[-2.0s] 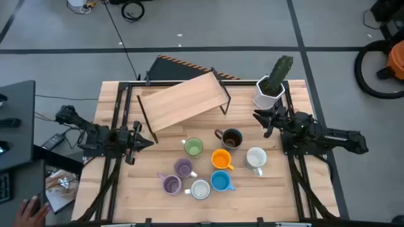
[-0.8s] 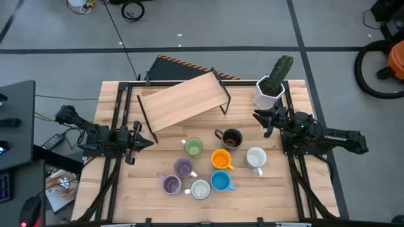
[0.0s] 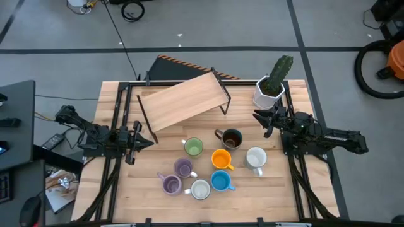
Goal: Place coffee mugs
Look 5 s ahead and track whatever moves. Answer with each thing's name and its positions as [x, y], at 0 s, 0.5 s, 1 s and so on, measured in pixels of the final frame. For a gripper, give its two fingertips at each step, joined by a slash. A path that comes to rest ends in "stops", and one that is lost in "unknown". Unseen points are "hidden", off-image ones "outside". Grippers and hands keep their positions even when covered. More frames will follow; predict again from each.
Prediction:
robot's left gripper: [154, 144]/[154, 144] [151, 138]/[151, 138] [151, 137]/[151, 137] [158, 155]/[158, 155] [159, 159]/[158, 164] [158, 169]/[156, 175] [159, 169]/[157, 175] [161, 168]/[158, 180] [161, 170]/[157, 179] [163, 171]/[159, 180] [161, 175]/[160, 178]
robot's right gripper: [253, 114]/[254, 110] [254, 112]/[255, 108] [259, 107]/[260, 103] [258, 112]/[258, 108] [253, 113]/[253, 109] [248, 113]/[249, 109] [246, 114]/[247, 109] stops

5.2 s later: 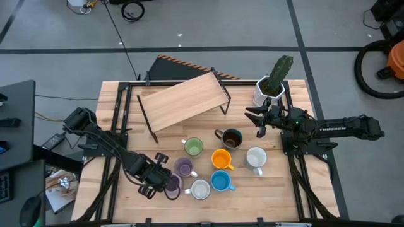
light purple ribbed mug: [172, 183] [169, 178] [168, 171] [169, 137] [163, 112] [158, 101] stops
robot's left gripper: [161, 176]/[160, 177] [156, 175]/[154, 177] [157, 161]/[156, 163] [159, 126]/[158, 128] [152, 101]/[151, 103] [148, 92]/[147, 94] [150, 92]/[150, 93] [149, 90]/[148, 94] [150, 87]/[148, 95] [147, 82]/[147, 90] [147, 82]/[150, 90]

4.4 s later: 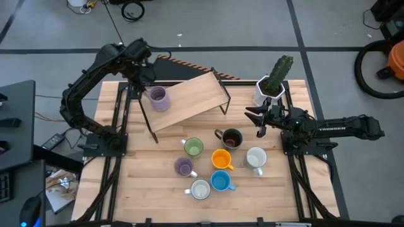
light purple ribbed mug: [159, 98] [159, 98] [159, 98] hidden hidden hidden [155, 94] [152, 98] [150, 96] stops
robot's left gripper: [148, 82]/[147, 90] [147, 82]/[148, 90] [157, 87]/[163, 92] [164, 97]/[169, 102] [161, 100]/[163, 103] [160, 103]/[160, 104] [154, 97]/[154, 98] [151, 103]/[151, 104] [149, 100]/[149, 101] stops

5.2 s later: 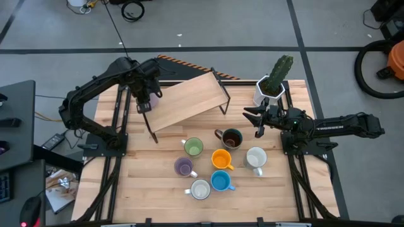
robot's left gripper: [146, 100]/[146, 102] [145, 98]/[147, 104] [147, 87]/[149, 95] [162, 99]/[162, 108] [166, 137]/[165, 144] [164, 142]/[162, 149] [165, 149]/[163, 156] [166, 149]/[164, 155] [166, 150]/[164, 156] [165, 151]/[163, 157] [166, 132]/[166, 139]
robot's right gripper: [243, 113]/[244, 108] [243, 113]/[244, 108] [243, 113]/[244, 108] [243, 113]/[244, 108] [234, 120]/[235, 116] [224, 121]/[224, 116] [221, 122]/[221, 117] [215, 134]/[215, 129] [217, 140]/[216, 134] [232, 146]/[233, 141] [244, 156]/[246, 149]

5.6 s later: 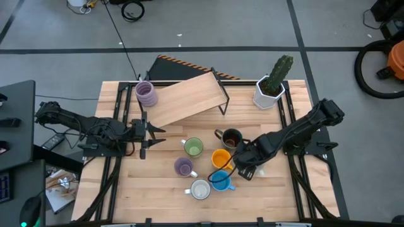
teal mug with white interior: [256, 160] [258, 150] [258, 144] stops
robot's right gripper: [248, 167]/[252, 161] [253, 162]/[257, 156] [255, 155]/[259, 149] [258, 146]/[262, 140] [263, 147]/[268, 143] [272, 148]/[275, 141] [283, 149]/[283, 142] [275, 148]/[275, 140] [268, 149]/[268, 140] [266, 148]/[267, 141] [266, 146]/[267, 142]

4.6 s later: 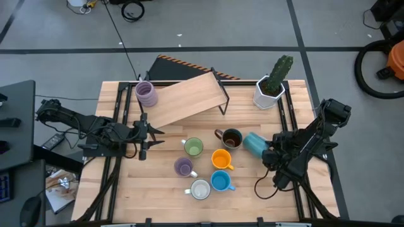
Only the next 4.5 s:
teal mug with white interior: [256, 145] [256, 144] [259, 154] [260, 163] [260, 167] [260, 166] [259, 164] [258, 161] stops
robot's left gripper: [165, 134]/[165, 141] [165, 134]/[165, 141] [166, 136]/[166, 143] [166, 137]/[165, 144] [166, 137]/[165, 144] [165, 137]/[165, 144] [168, 140]/[168, 147] [171, 141]/[170, 148] stops
robot's right gripper: [265, 147]/[266, 141] [266, 145]/[267, 142] [271, 151]/[271, 149] [270, 161]/[271, 160] [268, 161]/[269, 160] [266, 159]/[266, 157] [263, 157]/[264, 155] [257, 153]/[260, 147] [251, 148]/[252, 141] [238, 150]/[237, 143]

